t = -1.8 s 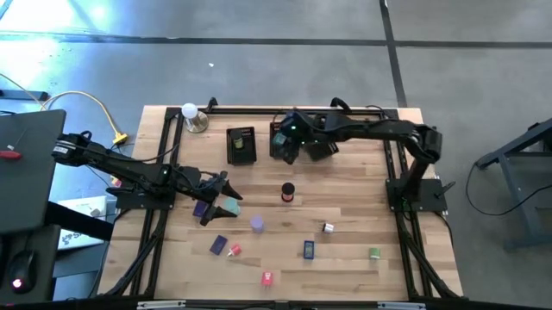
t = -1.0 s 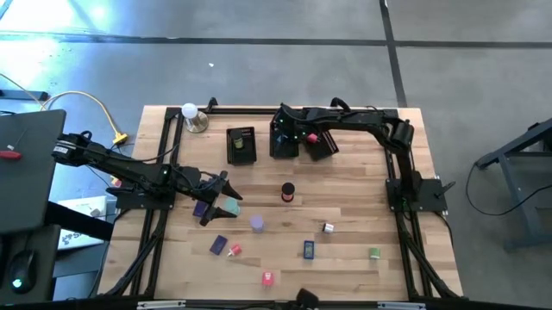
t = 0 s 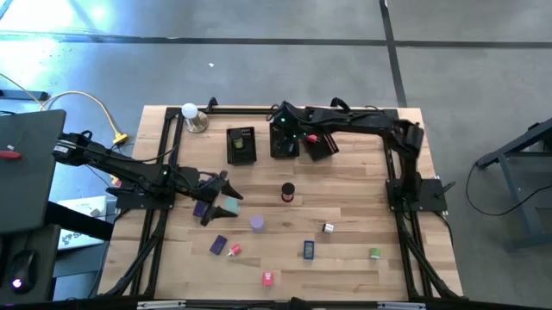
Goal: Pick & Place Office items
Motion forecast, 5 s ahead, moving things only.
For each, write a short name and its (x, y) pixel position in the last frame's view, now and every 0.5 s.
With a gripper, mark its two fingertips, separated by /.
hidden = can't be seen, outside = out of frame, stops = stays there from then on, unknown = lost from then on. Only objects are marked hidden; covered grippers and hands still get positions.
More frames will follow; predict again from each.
robot's left gripper: (243, 198)/(238, 215) (244, 196)/(239, 213) (245, 194)/(239, 213) (246, 188)/(241, 210) (246, 195)/(237, 218) (238, 196)/(229, 222) (229, 189)/(225, 214) (230, 190)/(227, 215) (232, 191)/(229, 216) (228, 197)/(224, 221) (229, 191)/(227, 215)
robot's right gripper: (276, 142)/(283, 131) (278, 169)/(284, 154) (285, 192)/(293, 177) (284, 203)/(291, 188) (285, 203)/(292, 188) (286, 206)/(293, 191) (286, 207)/(293, 192) (286, 209)/(293, 194) (287, 212)/(294, 196) (289, 218)/(296, 202) (289, 220)/(295, 204)

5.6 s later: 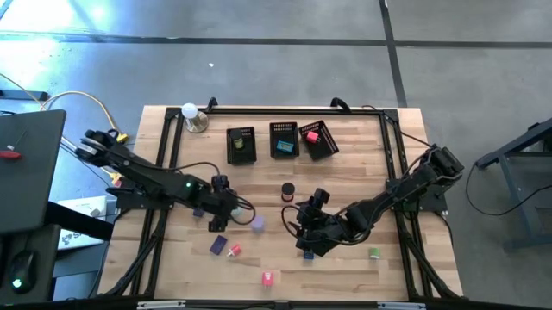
teal hourglass: (232, 208) hidden hidden hidden (248, 173) (250, 163) (251, 151) hidden hidden hidden hidden
robot's left gripper: (233, 194)/(232, 217) (234, 197)/(233, 216) (235, 201)/(235, 211) (240, 196)/(241, 207) (246, 176)/(248, 187) (248, 150)/(252, 160) (249, 139)/(253, 148) (243, 139)/(248, 147) (245, 138)/(251, 145) (245, 140)/(251, 148) (239, 145)/(244, 153)

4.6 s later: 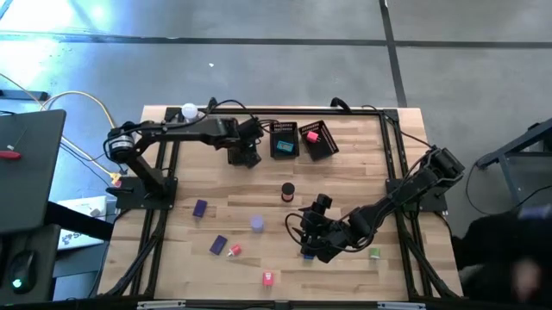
robot's left gripper: (245, 142)/(251, 150) (238, 146)/(243, 155) (234, 145)/(239, 154) (231, 145)/(237, 153) (228, 142)/(235, 149) (230, 144)/(237, 152) (232, 143)/(239, 151) (231, 142)/(240, 151) (230, 134)/(240, 143) (226, 159)/(230, 171) (225, 176)/(228, 191)
robot's right gripper: (293, 227)/(299, 210) (293, 227)/(299, 211) (293, 228)/(299, 212) (293, 229)/(298, 213) (292, 227)/(297, 211) (292, 228)/(297, 211) (292, 228)/(297, 211) (292, 228)/(297, 211) (292, 228)/(297, 211) (293, 231)/(297, 214) (304, 254)/(305, 237)

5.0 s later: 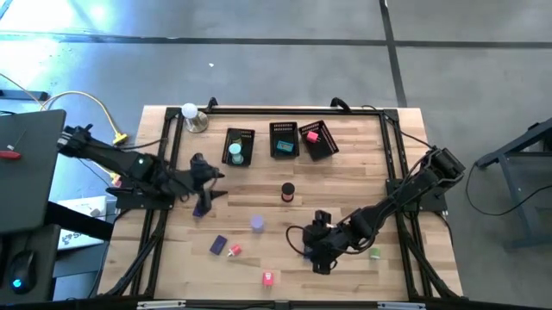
white charger: (329, 228) hidden hidden hidden hidden hidden (301, 159) hidden hidden hidden hidden
robot's left gripper: (225, 176)/(228, 191) (233, 184)/(237, 199) (236, 186)/(240, 201) stops
robot's right gripper: (304, 254)/(305, 237) (319, 244)/(325, 229) (327, 239)/(332, 224) (326, 233)/(330, 218) (326, 230)/(328, 223) (329, 218)/(330, 212) (319, 164)/(323, 158) (316, 150)/(320, 146) (313, 149)/(318, 146) (304, 150)/(318, 141) (301, 162)/(312, 151)

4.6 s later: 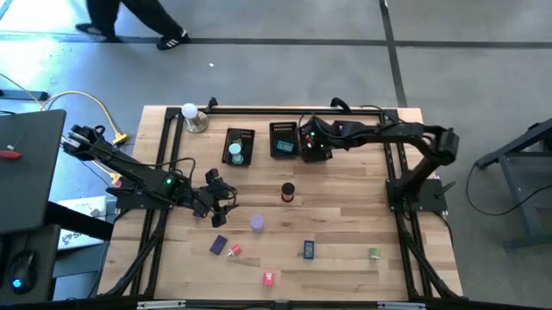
red hourglass with black caps: (288, 192) (288, 192) (288, 192) (288, 192) (288, 192) (287, 192) hidden hidden (281, 204) (282, 213) (281, 211)
robot's left gripper: (236, 190)/(239, 205) (238, 190)/(241, 205) (240, 190)/(242, 205) (240, 190)/(242, 205) (240, 190)/(242, 205) (240, 190)/(242, 205) (240, 191)/(242, 206) (240, 190)/(242, 205) (254, 188)/(255, 203) (251, 190)/(242, 201) (270, 193)/(258, 199)
robot's right gripper: (303, 149)/(317, 140) (303, 172)/(312, 161) (299, 196)/(309, 181) (292, 206)/(301, 190) (292, 201)/(301, 186) (284, 198)/(292, 183) (279, 195)/(285, 183) (274, 196)/(277, 187) (273, 212)/(275, 201) (282, 226)/(283, 213) (279, 221)/(281, 208)

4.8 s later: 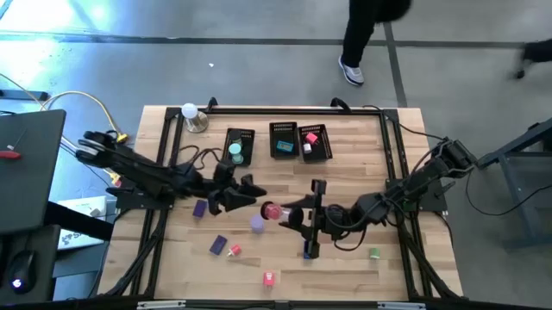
red hourglass with black caps: (282, 213) (281, 209) (279, 205) (278, 201) (278, 200) (272, 208) (266, 194) (261, 174) (255, 156) (251, 143) (247, 137)
robot's left gripper: (267, 193)/(257, 200) (275, 193)/(263, 198) (275, 199)/(263, 205) (275, 198)/(263, 205) (274, 200)/(264, 205) (271, 203)/(259, 209) (262, 213)/(248, 222) (273, 200)/(264, 213) (239, 138)/(241, 152) (237, 126)/(241, 137) (237, 127)/(240, 138)
robot's right gripper: (280, 222)/(281, 209) (276, 216)/(278, 204) (274, 210)/(276, 198) (272, 203)/(274, 191) (272, 203)/(274, 191) (273, 214)/(276, 192) (280, 232)/(284, 203) (285, 232)/(291, 205) (287, 233)/(293, 207) stops

